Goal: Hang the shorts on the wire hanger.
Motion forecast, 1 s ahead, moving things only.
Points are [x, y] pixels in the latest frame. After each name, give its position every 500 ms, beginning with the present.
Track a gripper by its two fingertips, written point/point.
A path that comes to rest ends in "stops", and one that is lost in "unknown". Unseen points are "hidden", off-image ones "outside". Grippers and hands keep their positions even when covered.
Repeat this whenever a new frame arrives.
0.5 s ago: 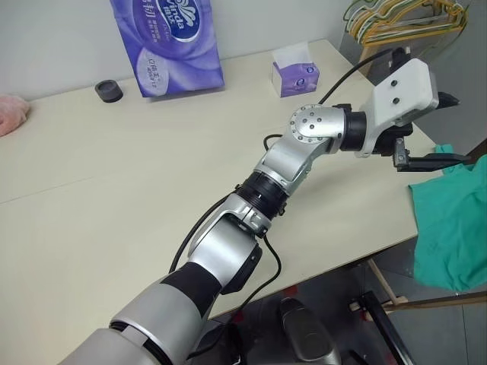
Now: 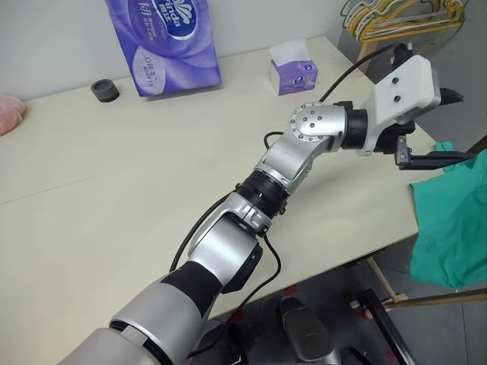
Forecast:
left gripper: [463, 97]/[474, 156] [397, 119]/[411, 165] [228, 148]/[261, 164]
right gripper: outside [417, 145]/[457, 129] [330, 154]/[365, 139]

